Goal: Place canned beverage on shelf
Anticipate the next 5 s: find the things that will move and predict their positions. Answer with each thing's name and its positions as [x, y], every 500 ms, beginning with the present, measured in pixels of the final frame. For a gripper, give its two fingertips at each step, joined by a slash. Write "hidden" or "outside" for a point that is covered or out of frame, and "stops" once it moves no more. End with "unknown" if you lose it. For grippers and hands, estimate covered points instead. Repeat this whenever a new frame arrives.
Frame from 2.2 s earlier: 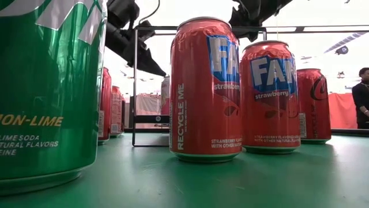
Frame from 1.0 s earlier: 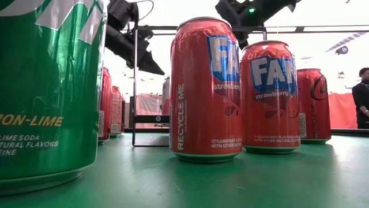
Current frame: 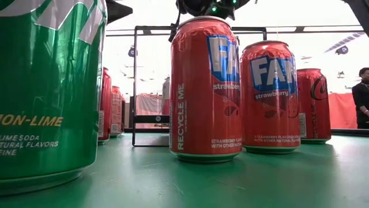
left gripper: [133, 10]/[131, 12] [131, 12]/[129, 15] [130, 13]/[129, 15] [131, 14]/[129, 16] [131, 15]/[130, 17] [132, 15]/[130, 18] stops
right gripper: [183, 51]/[217, 53] [182, 56]/[216, 57] [182, 58]/[216, 59] [182, 58]/[216, 59] [181, 64]/[214, 66] [180, 72]/[211, 74] [180, 78]/[209, 80] [181, 81]/[209, 82] [183, 84]/[211, 85] [185, 88]/[213, 89] [187, 90]/[214, 91]

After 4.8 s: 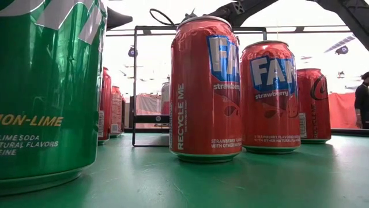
left gripper: [133, 18]/[131, 20] [133, 18]/[131, 20] [133, 18]/[131, 20] [128, 20]/[125, 22] [119, 23]/[114, 24] [111, 27]/[104, 27] [111, 20]/[104, 21] outside outside outside outside
right gripper: [187, 90]/[214, 91] [184, 85]/[212, 86] [182, 80]/[210, 81] outside outside outside [287, 15]/[291, 13] [289, 11]/[297, 11] [291, 6]/[303, 9] [290, 6]/[303, 10] [275, 15]/[286, 20]

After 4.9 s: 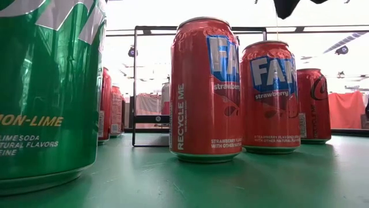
red strawberry Fanta can: [270, 97] [270, 97] [270, 97] [270, 97] [270, 97] [271, 97] [282, 71] [307, 7] hidden [217, 23] [229, 65]
right gripper: [279, 16]/[284, 18] [258, 9]/[293, 26] [238, 21]/[290, 39] [235, 38]/[287, 50] [238, 63]/[288, 69] [240, 76]/[288, 80] [240, 78]/[287, 81] outside outside [201, 17]/[228, 24] [211, 55]/[240, 59]

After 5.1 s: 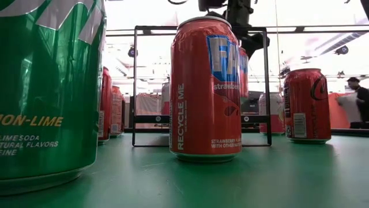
red strawberry Fanta can: [232, 75] [229, 81] [227, 84] hidden hidden hidden hidden hidden hidden hidden hidden
right gripper: [213, 65]/[243, 68] [211, 71]/[241, 74] [207, 76]/[237, 78] [201, 77]/[231, 79] [198, 76]/[228, 79] [193, 74]/[225, 76] [188, 71]/[221, 73] [187, 72]/[220, 73] [189, 73]/[221, 76] [192, 75]/[222, 80] [190, 74]/[221, 80]

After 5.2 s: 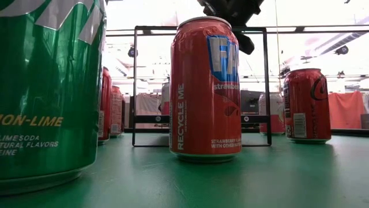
right gripper: [189, 74]/[220, 80] [183, 67]/[215, 73] [179, 63]/[211, 68] [180, 63]/[211, 70] [183, 67]/[214, 74] [185, 68]/[215, 75] [184, 65]/[215, 72] [178, 68]/[208, 76] [175, 68]/[205, 77] [184, 63]/[215, 72] [188, 58]/[222, 65]

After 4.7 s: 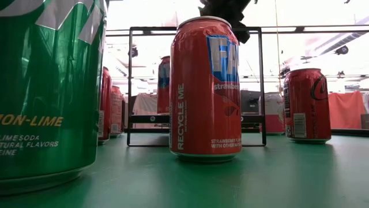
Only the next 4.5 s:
right gripper: [188, 61]/[219, 69] [188, 57]/[224, 62] [182, 57]/[217, 64] [175, 58]/[210, 67] [174, 60]/[207, 69] [175, 63]/[205, 72] [175, 64]/[205, 73] [175, 65]/[205, 74] [175, 61]/[206, 70] [175, 57]/[206, 67]

